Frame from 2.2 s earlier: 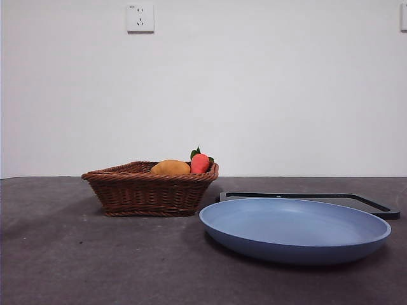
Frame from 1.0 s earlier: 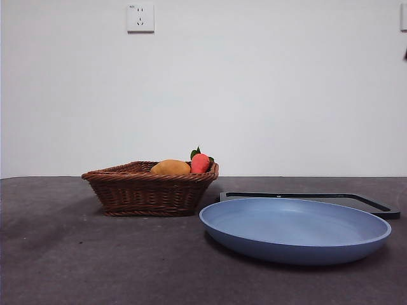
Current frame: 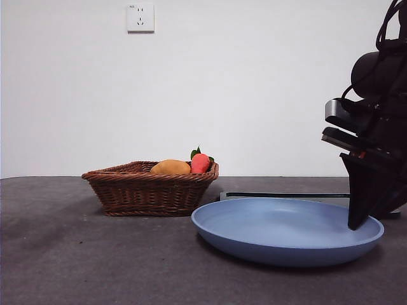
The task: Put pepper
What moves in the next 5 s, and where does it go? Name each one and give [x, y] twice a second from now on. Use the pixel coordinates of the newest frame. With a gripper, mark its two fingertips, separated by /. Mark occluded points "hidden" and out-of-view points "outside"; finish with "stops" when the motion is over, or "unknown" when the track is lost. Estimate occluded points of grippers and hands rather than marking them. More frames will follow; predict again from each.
blue plate: [287, 231] [301, 173] [342, 75] [353, 53] [354, 50] [353, 50] [351, 54] [320, 121] [311, 140] stops
green pepper: hidden hidden hidden hidden hidden hidden [149, 145] [204, 61] [260, 96] [296, 134] [311, 137]
left gripper: outside outside [98, 90]/[133, 75] [135, 149]/[170, 142] [142, 187]/[181, 184] [143, 188]/[176, 187] [145, 158]/[167, 161] [193, 63]/[225, 67] [247, 98]/[279, 105] [277, 131]/[309, 132] [277, 123]/[312, 116]
right gripper: [352, 229]/[359, 233] [362, 159]/[369, 163] outside outside outside outside outside [377, 134]/[383, 139] [376, 137]/[382, 142] [376, 140]/[382, 144] [379, 141]/[385, 145]

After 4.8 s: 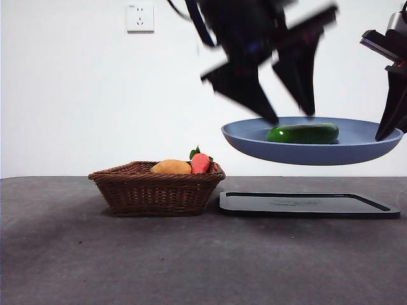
blue plate: [312, 140] [316, 143] [304, 150] [298, 177] [295, 194] stops
green pepper: [303, 135] [322, 141] [312, 149] [307, 178] [300, 192] stops
right gripper: [377, 140]/[383, 145] [380, 141]/[386, 146] [360, 146]/[365, 150] [351, 174]/[356, 177] [345, 173]/[358, 178] [355, 97]/[371, 103] outside outside outside outside outside

